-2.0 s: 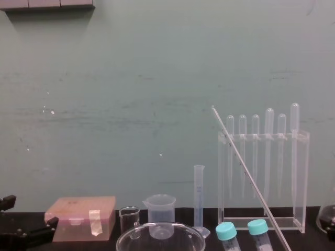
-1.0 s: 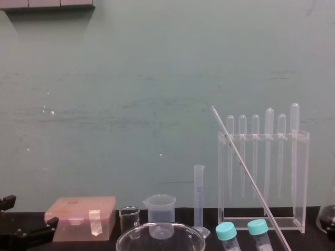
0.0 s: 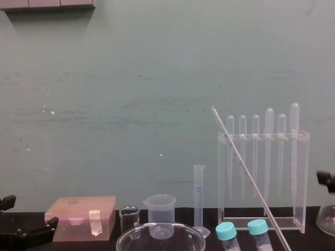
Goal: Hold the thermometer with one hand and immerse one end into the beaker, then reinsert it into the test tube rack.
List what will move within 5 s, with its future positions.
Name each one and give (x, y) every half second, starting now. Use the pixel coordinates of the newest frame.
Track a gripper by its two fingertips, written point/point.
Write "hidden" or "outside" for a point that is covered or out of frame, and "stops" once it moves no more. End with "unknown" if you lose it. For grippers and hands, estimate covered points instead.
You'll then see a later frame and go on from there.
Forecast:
glass thermometer: (260, 196) (260, 196) (260, 196) (260, 196) (260, 196) (260, 196) (267, 172) (279, 131) (291, 90) (245, 82) (162, 96)
right black gripper: (330, 186)/(319, 177) (288, 176)/(290, 167) (245, 167)/(260, 157) (213, 159)/(237, 149) (218, 157)/(234, 150) (224, 155)/(231, 151) (238, 125)/(242, 124) (258, 77)/(261, 77) (277, 29)/(280, 30) (232, 11)/(234, 13) (142, 14)/(146, 15)

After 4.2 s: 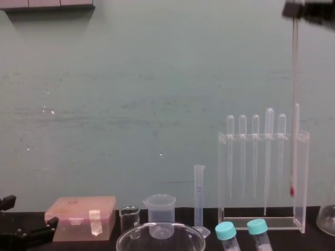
glass thermometer: (295, 73) (212, 88) (145, 113) (146, 171) (149, 181) stops
right black gripper: (285, 9)/(288, 11) (196, 12)/(199, 14) (124, 33)/(127, 34) (122, 111)/(126, 110) (125, 123)/(129, 121) stops

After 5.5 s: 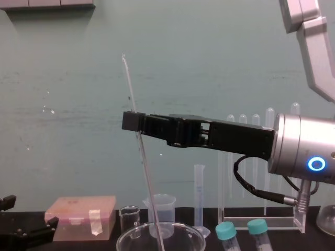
glass thermometer: (149, 179) (149, 182) (149, 181) (148, 181) (148, 181) (172, 140) (211, 72) (253, 34) (298, 103) (295, 133) (289, 170)
right black gripper: (125, 121)/(128, 119) (125, 123)/(129, 121) (125, 123)/(129, 121) (125, 123)/(128, 121) (125, 123)/(128, 120) outside outside outside (281, 36)/(284, 36) (278, 70)/(281, 70) (269, 108)/(272, 108)

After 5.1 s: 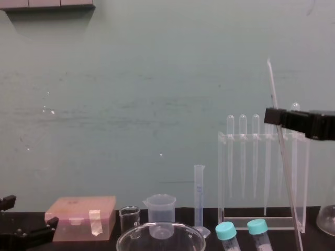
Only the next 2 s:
glass thermometer: (288, 178) (288, 189) (276, 192) (267, 193) (267, 193)
right black gripper: (267, 116)/(270, 115) (266, 130)/(269, 128) (260, 131)/(270, 128) (254, 131)/(274, 127) (299, 164)/(305, 159)

